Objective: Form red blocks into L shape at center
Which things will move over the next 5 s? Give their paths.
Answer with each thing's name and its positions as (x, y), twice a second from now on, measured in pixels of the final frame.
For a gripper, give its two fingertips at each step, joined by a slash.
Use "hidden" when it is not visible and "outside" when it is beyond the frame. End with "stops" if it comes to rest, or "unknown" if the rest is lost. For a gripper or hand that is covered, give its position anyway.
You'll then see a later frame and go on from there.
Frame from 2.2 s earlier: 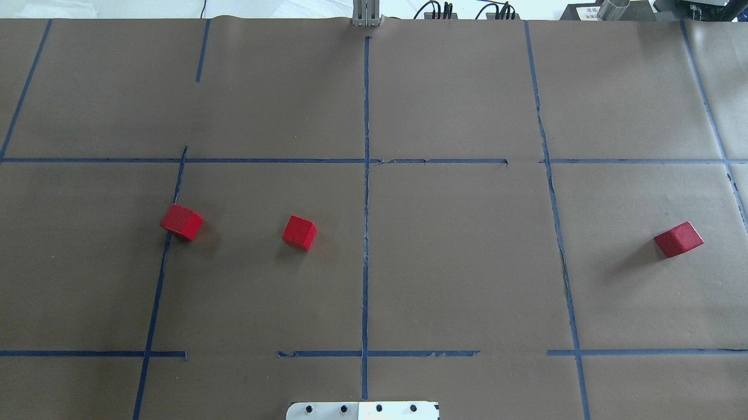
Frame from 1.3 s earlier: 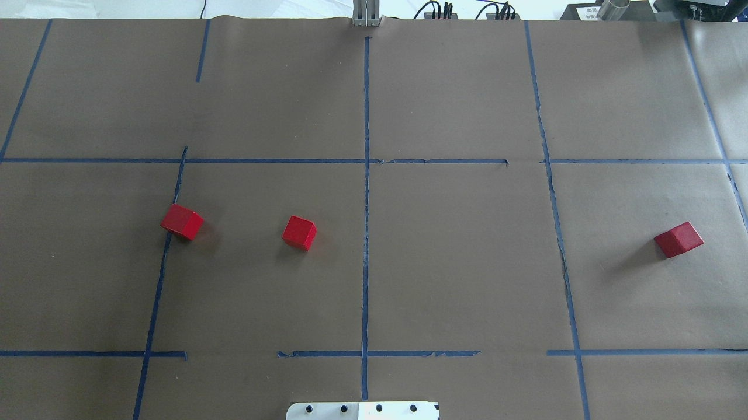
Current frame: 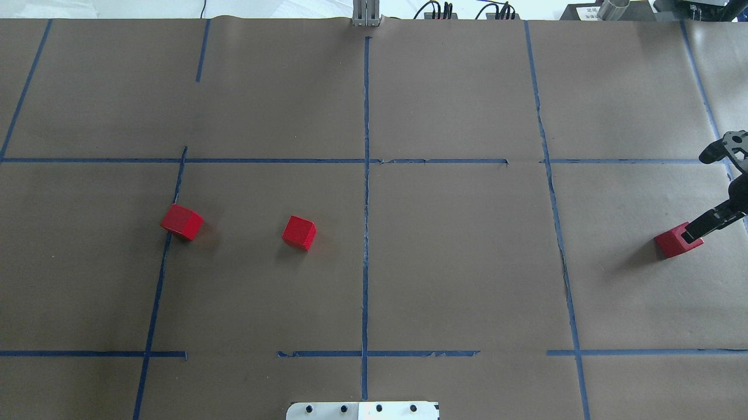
red block: (678, 239) (678, 239) (678, 239) (678, 238) (665, 227) (598, 203) (475, 207) (386, 233) (362, 244) stops
robot's right gripper: (686, 238)/(720, 221) (677, 252)/(710, 234) (666, 251)/(699, 233) (667, 251)/(694, 236) (660, 245)/(679, 234) (588, 207)/(612, 198) (457, 215)/(484, 212) (366, 245)/(393, 246) (348, 252)/(373, 253) (348, 255)/(378, 255) (339, 251)/(381, 251)

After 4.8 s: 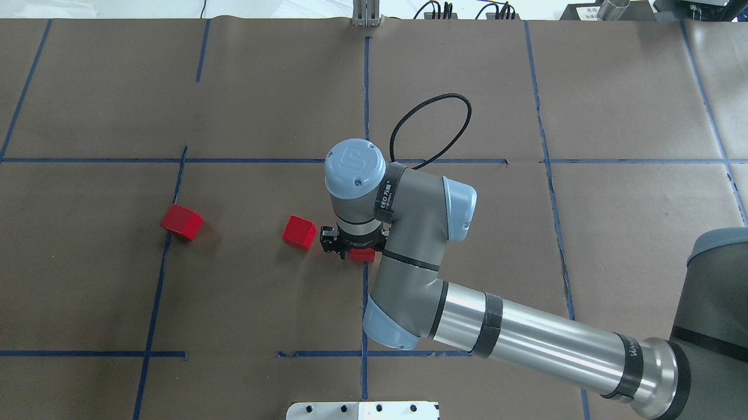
robot's left gripper: outside outside outside outside outside (24, 145)/(64, 158) (166, 177)/(209, 184) (249, 209)/(293, 213) (274, 224)/(317, 227) (280, 230)/(322, 234) (288, 231)/(319, 234)
robot's right gripper: (345, 255)/(380, 255) (340, 217)/(386, 219) (410, 142)/(456, 142) (554, 104)/(596, 94) (703, 141)/(741, 122) outside outside stops

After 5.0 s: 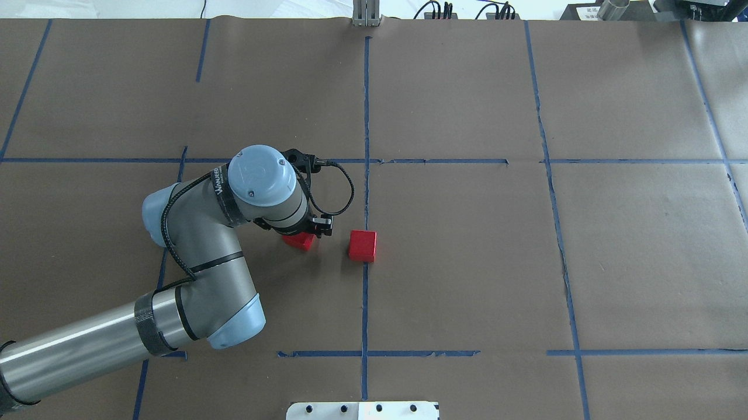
red block: (299, 232) (304, 224) (341, 203) (365, 215) (366, 222) stops
robot's left gripper: (288, 231)/(319, 234) (295, 220)/(320, 221) (331, 201)/(355, 201) (353, 212)/(377, 212) (356, 218)/(380, 218) stops

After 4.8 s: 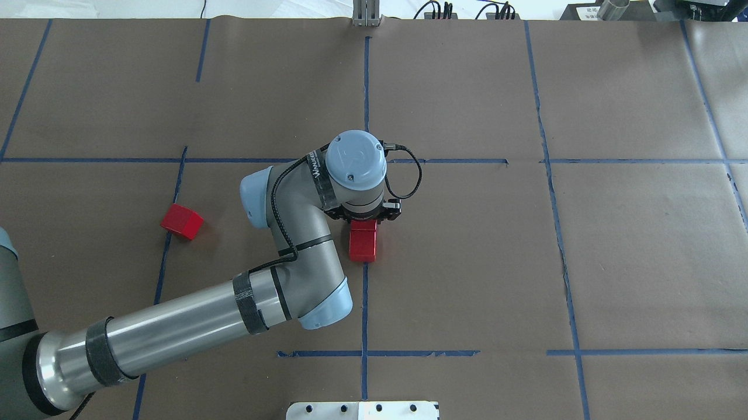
red block: (182, 222) (182, 222) (182, 222) (182, 222) (182, 222) (182, 222) (182, 222) (182, 222) (182, 222) (188, 217) (196, 211)
robot's left gripper: (352, 220)/(379, 220) (348, 216)/(385, 218) (342, 201)/(386, 203) (328, 182)/(372, 185) (238, 158)/(284, 160) (168, 166)/(209, 176) (151, 178)/(191, 190) (168, 201)/(208, 213) (167, 205)/(207, 217) (168, 212)/(205, 223) (182, 217)/(207, 224)

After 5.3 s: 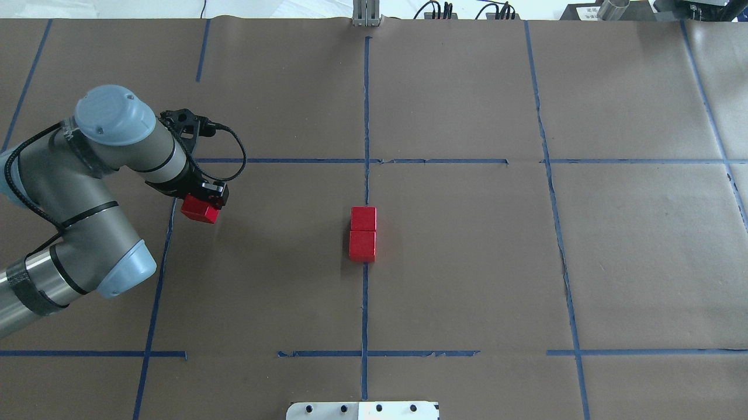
red block: (201, 207) (230, 194) (273, 199) (310, 208) (331, 218) (340, 222) stops
robot's left gripper: (195, 203)/(220, 208) (217, 195)/(242, 182) (265, 216)/(275, 191) (305, 225)/(305, 201) (329, 235)/(327, 210) (336, 237)/(335, 214) (335, 238)/(334, 214) (335, 238)/(334, 214) (335, 242)/(335, 208) (324, 238)/(328, 196) (271, 219)/(290, 178)

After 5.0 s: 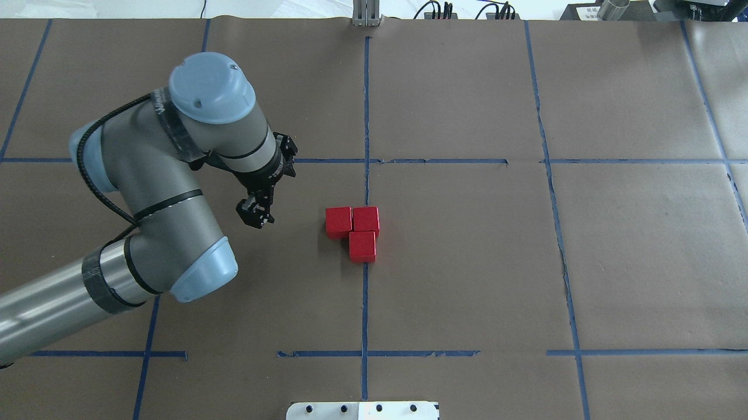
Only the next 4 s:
robot's left gripper: (271, 219)/(290, 178) (176, 208)/(219, 180) (53, 177)/(107, 174) outside outside outside stops

